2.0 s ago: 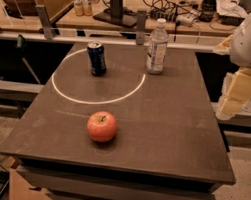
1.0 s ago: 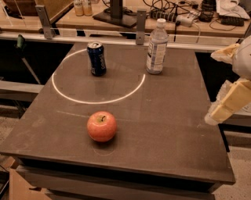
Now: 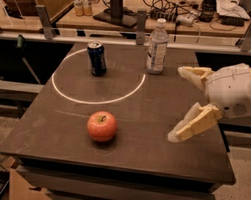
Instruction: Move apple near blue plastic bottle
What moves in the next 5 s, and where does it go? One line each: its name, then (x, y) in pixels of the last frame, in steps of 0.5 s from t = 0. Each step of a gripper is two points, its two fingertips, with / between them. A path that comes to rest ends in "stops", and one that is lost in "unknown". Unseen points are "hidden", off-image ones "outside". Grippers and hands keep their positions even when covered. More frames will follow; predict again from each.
red apple: (102, 127) (102, 127) (102, 127) (102, 127) (102, 127) (102, 127) (102, 127) (101, 129) (96, 135) stops
robot gripper with yellow fingers: (180, 70)/(171, 138) (174, 69)/(165, 137) (168, 73)/(156, 140) (152, 83)/(140, 148) (137, 91)/(127, 156) (125, 96)/(117, 161) (119, 96)/(112, 160) (108, 103)/(101, 157) (100, 106)/(97, 157) (109, 92)/(105, 163) (106, 90)/(100, 159)

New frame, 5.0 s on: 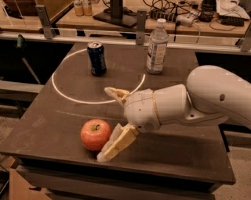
red apple: (96, 135) (96, 135) (93, 132) (89, 128) (87, 122) (112, 112) (135, 103) (151, 100) (157, 91) (162, 83) (165, 77)
robot gripper with yellow fingers: (106, 90)/(100, 159) (102, 91)/(94, 156) (97, 97)/(89, 154) (93, 104)/(85, 148) (90, 111)/(83, 139) (115, 102)/(105, 128) (139, 95)/(126, 119) (156, 92)/(141, 115) (163, 84)/(147, 105) (167, 77)/(151, 95) (171, 72)/(155, 88)

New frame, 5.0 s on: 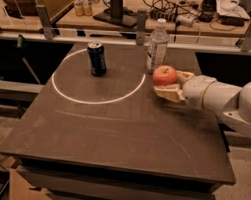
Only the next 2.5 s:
red apple: (165, 77) (166, 75) (166, 72) (165, 71) (167, 72) (167, 73)
robot gripper with yellow fingers: (171, 72)/(155, 88) (172, 70)/(156, 84) (171, 68)/(156, 81) (174, 66)/(155, 83) (186, 62)/(152, 93) (193, 61)/(157, 94)

